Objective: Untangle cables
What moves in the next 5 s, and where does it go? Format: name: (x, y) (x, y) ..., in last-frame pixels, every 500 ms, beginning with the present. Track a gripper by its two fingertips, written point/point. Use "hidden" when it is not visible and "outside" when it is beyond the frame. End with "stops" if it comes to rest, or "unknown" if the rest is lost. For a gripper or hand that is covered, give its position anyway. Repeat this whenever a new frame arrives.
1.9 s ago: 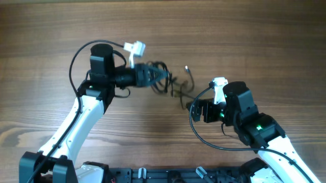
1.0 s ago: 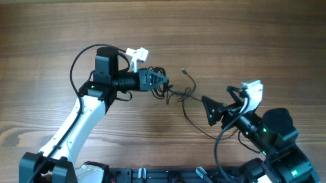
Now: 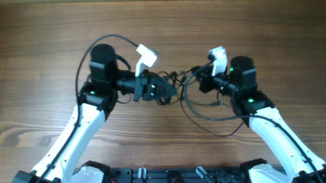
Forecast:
black USB cable: (168, 89) (173, 94) (169, 96) (166, 93) (165, 94) (163, 88) (164, 89) (174, 86) (183, 74) (178, 72) (172, 92)
long black cable: (174, 90) (180, 95) (176, 97) (172, 95) (170, 96) (169, 90) (170, 91) (182, 90) (197, 81) (191, 81) (186, 98)
thin black cable: (201, 108) (210, 103) (208, 106) (206, 113) (204, 115) (203, 113) (203, 111) (211, 105) (226, 100) (221, 101) (218, 111)
robot's left gripper: (176, 92)/(176, 92) (183, 96)/(183, 96) (180, 99)/(180, 99) (175, 95)/(175, 95) (175, 95)/(175, 95) (172, 88)/(172, 88) (172, 89)/(172, 89) (175, 92)/(175, 92) (163, 69)/(163, 69) (171, 74)/(171, 74) (163, 89)/(163, 89)
robot's right gripper: (193, 68)/(193, 68) (211, 65)/(222, 60) (187, 93)/(191, 71) (181, 100)/(181, 81) (169, 101)/(167, 84) (169, 108)/(165, 88) (162, 98)/(162, 87) (188, 68)/(188, 68) (206, 64)/(206, 64) (193, 75)/(192, 66) (184, 88)/(181, 68)

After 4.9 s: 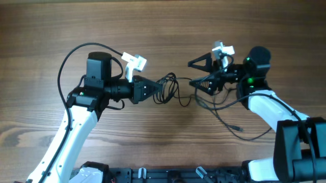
black USB cable: (171, 90) (177, 99) (174, 85) (162, 76) (168, 78) (173, 80) (175, 81) (173, 80) (186, 79) (181, 82) (178, 83)
long black cable: (185, 97) (190, 103) (187, 94) (178, 86) (179, 86) (180, 86) (180, 85) (179, 84) (191, 85) (181, 88) (179, 89)
thin black cable: (218, 111) (220, 114) (218, 109) (209, 104) (206, 102) (202, 100) (201, 99) (201, 99) (208, 103) (204, 111) (200, 111)
robot's left gripper: (161, 87)/(161, 87) (173, 100)/(173, 100) (165, 83)/(171, 86) (132, 71)/(145, 69) (131, 78)/(150, 67) (173, 89)/(187, 74) (185, 81)/(195, 65) (183, 73)/(187, 66) (192, 70)/(192, 70) (185, 83)/(185, 83) (185, 84)/(185, 84)
robot's right gripper: (189, 83)/(188, 65) (181, 86)/(180, 80) (181, 65)/(181, 65) (163, 77)/(177, 72) (191, 70)/(211, 69) (207, 66)/(230, 66) (213, 75)/(236, 76) (209, 77)/(232, 78) (209, 77)/(231, 79) (202, 78)/(220, 78) (188, 81)/(197, 72)

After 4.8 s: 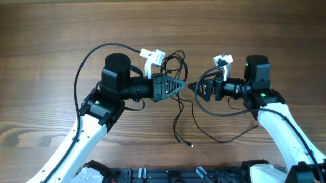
black USB cable: (176, 82) (182, 83) (186, 85) (164, 73) (156, 51) (185, 57) (187, 60) (186, 61) (190, 58) (209, 43) (229, 27)
long black cable: (177, 89) (181, 89) (182, 90) (159, 77) (153, 54) (188, 75) (193, 80) stops
thin black cable: (202, 112) (195, 110) (187, 110) (161, 96) (153, 73) (168, 73) (170, 75) (169, 76) (170, 76) (171, 76) (173, 75)
robot's left gripper: (185, 84)/(185, 84) (186, 88)/(186, 88) (146, 102)/(146, 102) (119, 65)/(119, 65) (157, 16)/(157, 16) (157, 73)/(178, 69) (133, 70)/(156, 63) (104, 93)/(130, 83) (106, 94)/(132, 84) stops
robot's right gripper: (189, 86)/(200, 78) (192, 69)/(193, 69) (237, 57)/(237, 57) (247, 56)/(248, 57) (248, 56)/(253, 64) (246, 58)/(252, 68) (214, 64)/(228, 68) (194, 52)/(216, 53) (176, 47)/(190, 47) (181, 38)/(181, 38) outside

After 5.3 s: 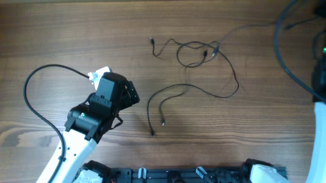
black USB cable: (270, 26) hidden (317, 89) (311, 91) (309, 93) (312, 93) (313, 94) hidden (311, 95) hidden (311, 95)
long black cable: (195, 78) (195, 78) (195, 78) (195, 78) (195, 78) (195, 78) (193, 77) (230, 53) (246, 33) (230, 39) (291, 20)
thin black cable: (182, 71) (190, 69) (190, 69) (190, 69) (190, 69) (190, 69) (190, 69) (194, 74) (209, 84) stops
robot's right gripper: outside outside outside (322, 60)/(322, 60) (304, 51)/(325, 68) (229, 68)/(246, 82) (230, 83)/(230, 83) (284, 29)/(284, 29) outside outside outside

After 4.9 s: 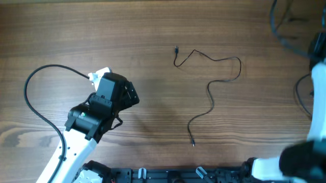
long black cable: (293, 18) (285, 29) (293, 34) (297, 36) (297, 35) (297, 34) (296, 30) stops
thin black cable: (209, 84) (209, 84) (209, 84) (209, 84) (209, 84) (209, 84) (209, 84) (209, 84) (209, 84) (206, 82) (194, 66)
robot's right gripper: outside outside outside (298, 40)/(312, 52) (300, 55)/(307, 68) (297, 59)/(301, 68) (296, 39)/(297, 39) (283, 40)/(303, 53) (221, 61)/(240, 73) (206, 100)/(211, 100) (197, 73)/(197, 73)

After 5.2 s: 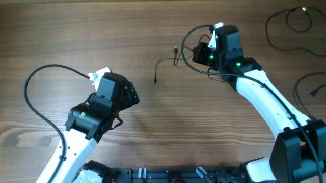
thin black cable: (187, 57) (190, 59) (193, 60) (195, 61) (197, 60) (223, 42) (239, 45) (239, 53) (238, 55) (239, 54) (241, 53)
robot's right gripper: (194, 49)/(194, 49) (191, 38)/(191, 38) (196, 48)/(198, 49) (193, 51)/(212, 61) (193, 51)/(201, 56) (220, 19)/(220, 19) (235, 37)/(235, 37) (235, 27)/(258, 10) (240, 35)/(264, 31) (242, 34)/(252, 33) (237, 17)/(237, 17)

